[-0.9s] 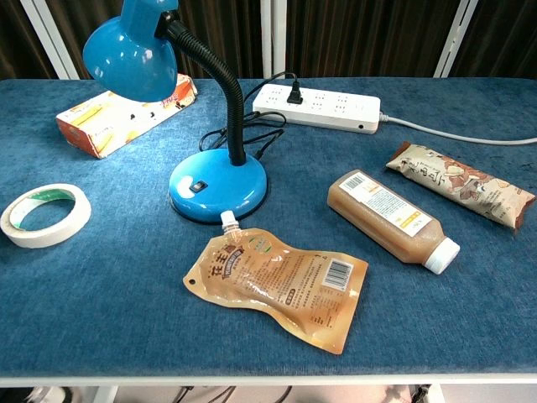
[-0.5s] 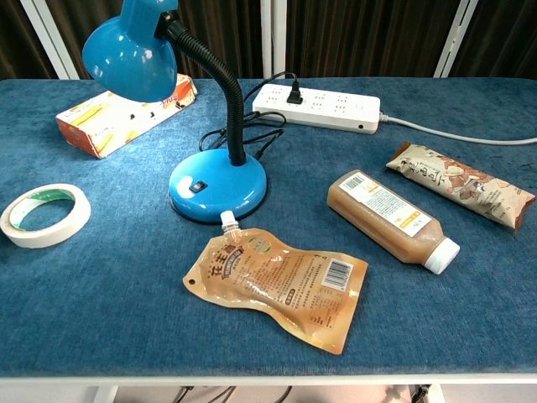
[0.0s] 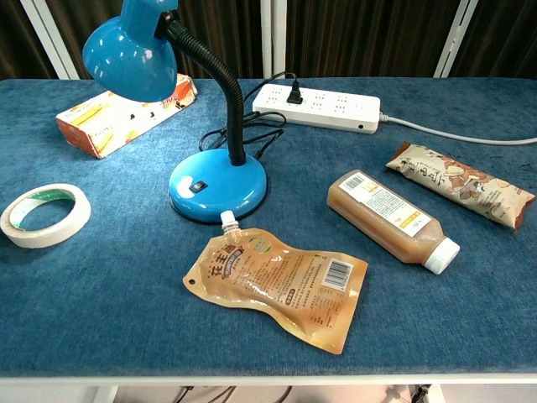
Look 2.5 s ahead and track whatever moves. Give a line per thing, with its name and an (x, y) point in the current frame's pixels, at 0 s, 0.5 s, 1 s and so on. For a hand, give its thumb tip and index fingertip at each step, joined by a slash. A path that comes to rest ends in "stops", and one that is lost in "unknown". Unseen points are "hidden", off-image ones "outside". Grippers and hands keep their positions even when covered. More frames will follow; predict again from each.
five-fingered robot hand: outside (112, 217)/(172, 153) (135, 225)/(194, 176) (146, 230)/(202, 186) (112, 187)/(159, 134) outside

